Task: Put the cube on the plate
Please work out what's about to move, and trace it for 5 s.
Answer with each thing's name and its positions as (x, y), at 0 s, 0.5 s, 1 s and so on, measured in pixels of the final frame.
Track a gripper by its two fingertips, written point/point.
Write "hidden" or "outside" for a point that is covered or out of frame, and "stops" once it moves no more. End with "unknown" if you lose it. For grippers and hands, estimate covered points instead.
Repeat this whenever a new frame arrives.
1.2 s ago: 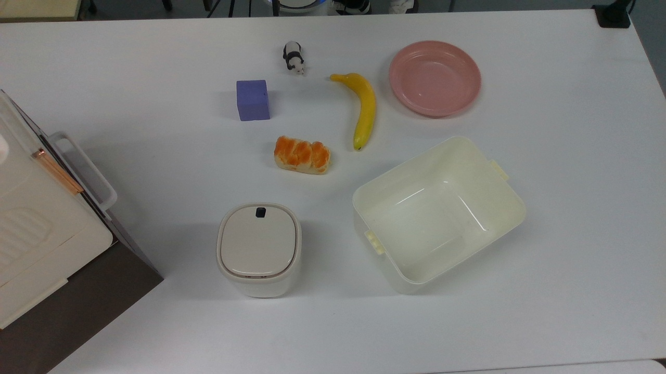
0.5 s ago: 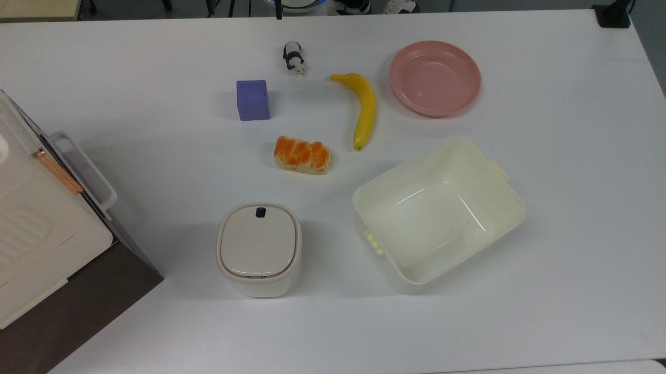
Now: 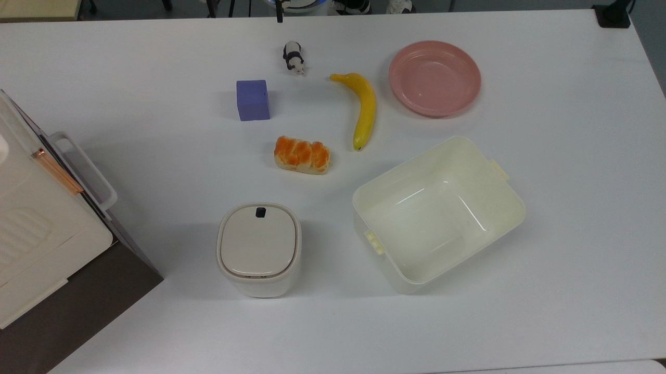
purple cube: (253, 100) (253, 100) (253, 100) (253, 100) (253, 100) (253, 101) (264, 103) (339, 97) (408, 79) (433, 78) (429, 86)
gripper: (217, 13)/(277, 16) (221, 19)/(279, 23) (228, 39)/(282, 41) (224, 60)/(273, 59) (222, 77)/(266, 75) (233, 99)/(272, 95) (247, 103)/(273, 99) (325, 97)/(349, 91) (410, 72)/(431, 64) (423, 69)/(447, 59) (420, 59)/(456, 47)

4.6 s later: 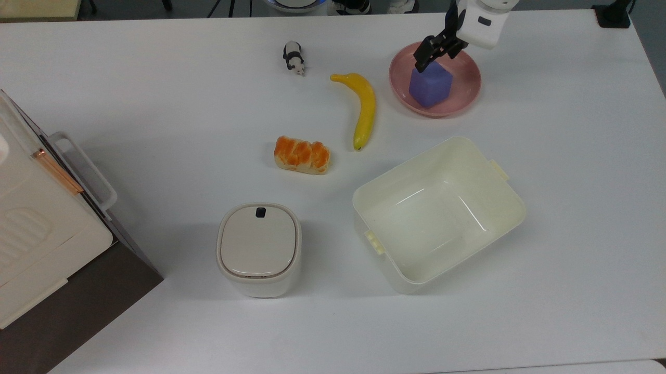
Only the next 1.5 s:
gripper: (423, 69)/(451, 57) (403, 66)/(443, 56) (282, 55)/(338, 59) (242, 11)/(300, 17)

